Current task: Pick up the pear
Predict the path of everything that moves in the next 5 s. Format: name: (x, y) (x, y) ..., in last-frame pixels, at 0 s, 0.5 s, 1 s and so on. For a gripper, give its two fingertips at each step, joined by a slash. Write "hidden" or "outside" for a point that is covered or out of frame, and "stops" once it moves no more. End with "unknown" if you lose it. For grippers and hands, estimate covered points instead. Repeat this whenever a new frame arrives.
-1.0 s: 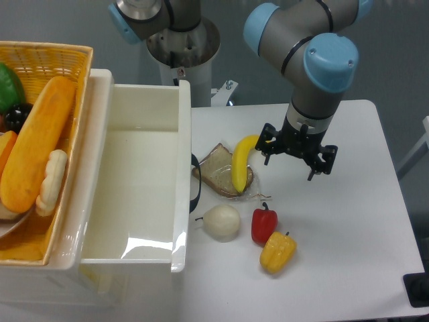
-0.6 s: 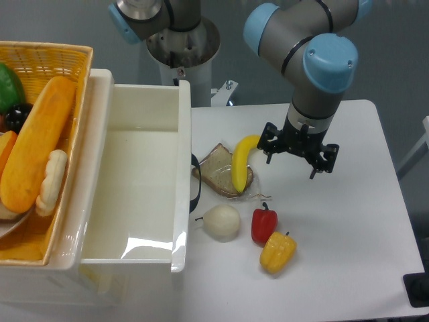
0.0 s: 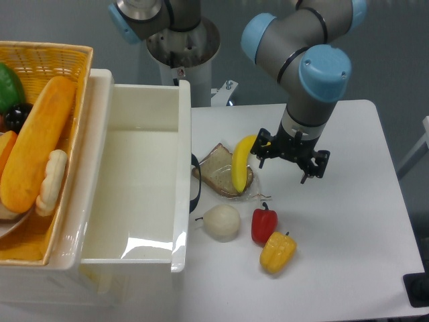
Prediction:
pale cream pear: (221, 222) (221, 222) (221, 222) (221, 222) (221, 222) (221, 222) (221, 222) (222, 222) (224, 222) (242, 212) (274, 194)
gripper: (302, 180)/(264, 166) (285, 193)/(250, 175) (264, 210)/(236, 183) (241, 229)/(224, 196) (229, 231)/(216, 197) (228, 232)/(217, 198) (228, 234)/(216, 201) (227, 234)/(217, 204) (225, 226)/(220, 213) (236, 224)/(229, 211) (288, 202)/(276, 191)

